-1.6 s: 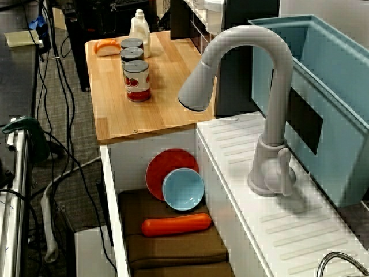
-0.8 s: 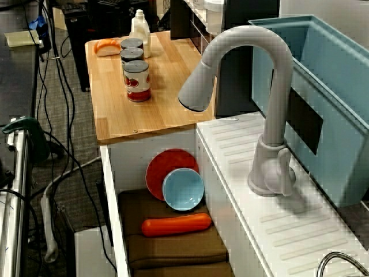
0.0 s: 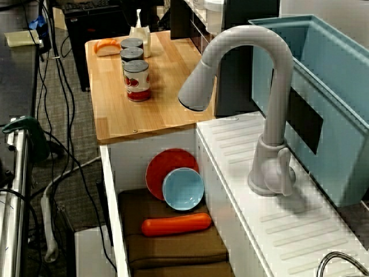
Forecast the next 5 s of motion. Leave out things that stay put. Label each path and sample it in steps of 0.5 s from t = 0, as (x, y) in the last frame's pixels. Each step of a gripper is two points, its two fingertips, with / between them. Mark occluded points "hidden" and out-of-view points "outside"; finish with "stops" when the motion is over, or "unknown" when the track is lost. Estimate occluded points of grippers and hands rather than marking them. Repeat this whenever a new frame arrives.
green can: (133, 66) (133, 66) (133, 66) (128, 67) (122, 68) (116, 68) (110, 68) stops
black robot gripper: (146, 27)/(132, 25) (149, 36)/(141, 33) (152, 45)/(150, 42) (147, 58)/(146, 54) (136, 57)/(135, 54) (124, 54)/(122, 50) (111, 50)/(110, 46) (106, 47)/(104, 44) (101, 45)/(99, 42) (96, 44)/(94, 41) (93, 50)/(91, 47)

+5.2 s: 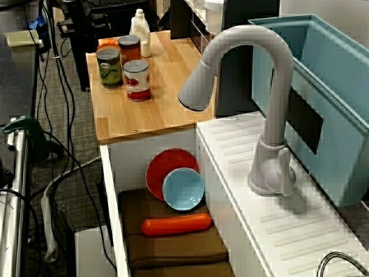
orange can: (130, 55) (130, 55) (132, 54) (141, 53) (157, 52) (163, 51) (164, 50) (164, 54) (170, 61) (175, 64) (174, 64)
black robot gripper: (92, 53)/(90, 49) (96, 59)/(94, 55) (99, 60)/(97, 57) (108, 61)/(107, 57) (125, 60)/(123, 56) (131, 60)/(129, 57) (129, 61)/(128, 58) (118, 67)/(117, 63) (109, 64)/(107, 60) (101, 61)/(99, 57) (93, 60)/(92, 57)

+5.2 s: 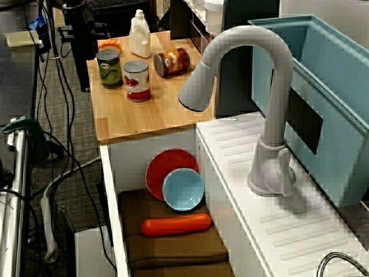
green can: (110, 68) (110, 68) (110, 68) (110, 68) (110, 68) (110, 68) (110, 68) (116, 67) (123, 65) (130, 63) (136, 61)
red and white tomato can: (137, 81) (137, 81) (137, 81) (137, 81) (137, 81) (137, 81) (137, 81) (137, 81) (140, 82) (144, 82) (147, 83)
black robot gripper: (90, 60)/(88, 57) (89, 63)/(86, 60) (85, 65)/(82, 62) (79, 67)/(76, 65) (74, 72)/(70, 71) (72, 76)/(68, 77) (77, 79)/(73, 80) (98, 78)/(94, 79) (111, 77)/(107, 78) (120, 77)/(116, 78) (130, 76)/(126, 77)

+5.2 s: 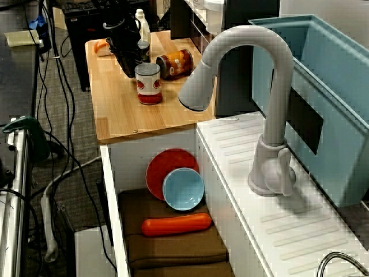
green can: (139, 60) (142, 57) (146, 54) (149, 52) stops
red and white tomato can: (149, 84) (149, 84) (149, 84) (149, 84) (149, 84) (149, 84) (149, 84) (152, 93) (153, 96) stops
black robot gripper: (134, 76)/(130, 77) (135, 71)/(131, 72) (138, 68)/(134, 69) (140, 67)/(136, 67) (139, 67)/(135, 67) (137, 68)/(132, 68) (138, 73)/(134, 74) (130, 100)/(125, 102) (127, 99)/(122, 100) (128, 90)/(122, 91) (128, 81)/(123, 82)

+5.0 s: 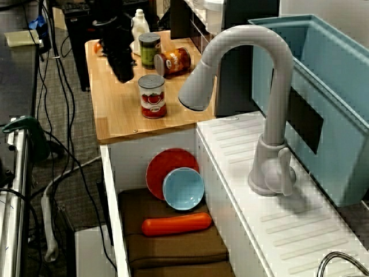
red and white tomato can: (153, 96) (153, 97) (140, 103) (114, 117) hidden hidden hidden hidden hidden hidden hidden
black robot gripper: (128, 81)/(123, 82) (149, 76)/(144, 77) (147, 88)/(142, 89) (115, 117)/(110, 118) (109, 119)/(103, 120) (121, 86)/(116, 87) (133, 53)/(128, 54) (141, 50)/(130, 49) (148, 48)/(131, 44) (152, 48)/(133, 42) (153, 48)/(134, 42)

